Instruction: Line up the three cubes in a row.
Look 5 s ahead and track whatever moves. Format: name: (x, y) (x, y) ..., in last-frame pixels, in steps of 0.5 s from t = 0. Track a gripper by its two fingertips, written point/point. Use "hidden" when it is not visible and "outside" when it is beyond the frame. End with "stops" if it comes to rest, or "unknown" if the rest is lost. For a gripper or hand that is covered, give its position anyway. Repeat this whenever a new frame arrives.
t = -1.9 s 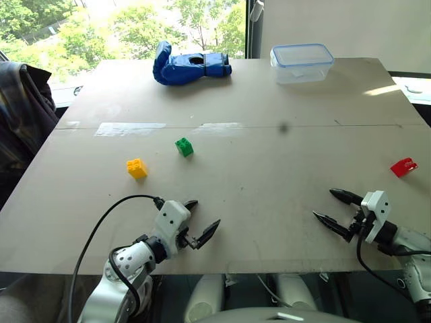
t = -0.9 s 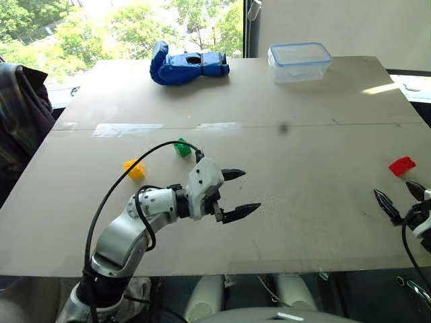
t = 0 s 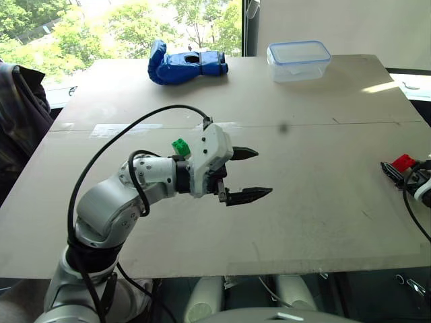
red toy block: (403, 166) (400, 164) (396, 165) (343, 163) (321, 166) (309, 169) (307, 170) (309, 171) stops
left gripper: (259, 153)/(273, 190) (260, 157)/(272, 194) (258, 158)/(271, 194) (244, 160)/(256, 194) (237, 162)/(248, 195) (232, 163)/(242, 196) (217, 160)/(232, 188) (181, 153)/(208, 163) (166, 148)/(197, 149) (171, 145)/(200, 145) (176, 144)/(198, 144)
right gripper: (380, 162)/(415, 159) (379, 167)/(407, 160) (385, 166)/(402, 160) (334, 164)/(350, 159) (310, 168)/(329, 163) (295, 173)/(320, 168) (298, 188)/(320, 175) (299, 189)/(316, 165) (297, 180)/(312, 153) (295, 174)/(311, 149) (294, 170)/(311, 145)

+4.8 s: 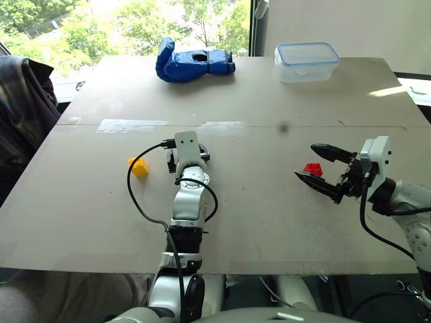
green toy block: hidden hidden (184, 142) (184, 139) (210, 147) (253, 160) (264, 171) (266, 172) stops
left gripper: (173, 144)/(201, 143) (181, 144)/(193, 144) (176, 145)/(191, 143) (177, 143)/(192, 142) (203, 149)/(215, 152) (246, 161)/(254, 170) (259, 168)/(261, 179) (260, 167)/(262, 182) (257, 166)/(259, 185) (240, 168)/(240, 187) (187, 143)/(208, 149)
right gripper: (294, 171)/(310, 146) (294, 169)/(312, 144) (295, 168)/(314, 144) (296, 169)/(315, 145) (303, 175)/(320, 152) (312, 187)/(327, 164) (320, 199)/(337, 175) (324, 199)/(342, 176) (324, 197)/(342, 175) (319, 196)/(335, 172) (296, 180)/(310, 152)

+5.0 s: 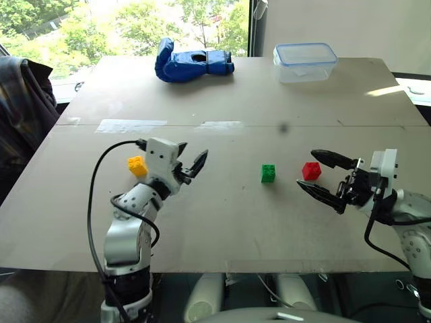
yellow toy block: (137, 168) (137, 168) (137, 168) (139, 166) (144, 162) (150, 158) (198, 162) (234, 172) (232, 171) (231, 170) (229, 171)
left gripper: (187, 143)/(208, 149) (123, 171)/(155, 170) (119, 173)/(152, 170) (129, 166)/(158, 164) (135, 163)/(159, 162) (142, 160)/(159, 159) (192, 161)/(204, 167) (230, 168)/(237, 180) (228, 166)/(234, 179) (227, 164)/(232, 178) (225, 163)/(229, 179)
right gripper: (296, 180)/(310, 152) (284, 178)/(295, 149) (279, 177)/(290, 148) (279, 179)/(290, 149) (280, 181)/(290, 151) (281, 184)/(291, 154) (292, 188)/(304, 160) (302, 191)/(316, 163) stops

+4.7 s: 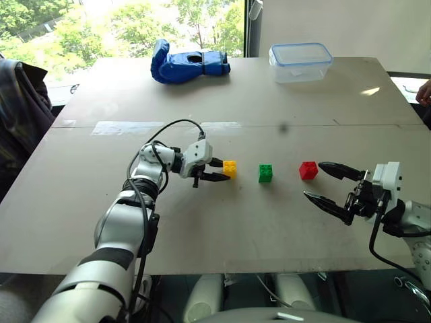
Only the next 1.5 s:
left gripper: (226, 164)/(230, 178) (225, 162)/(229, 180) (225, 161)/(227, 183) (222, 161)/(222, 187)

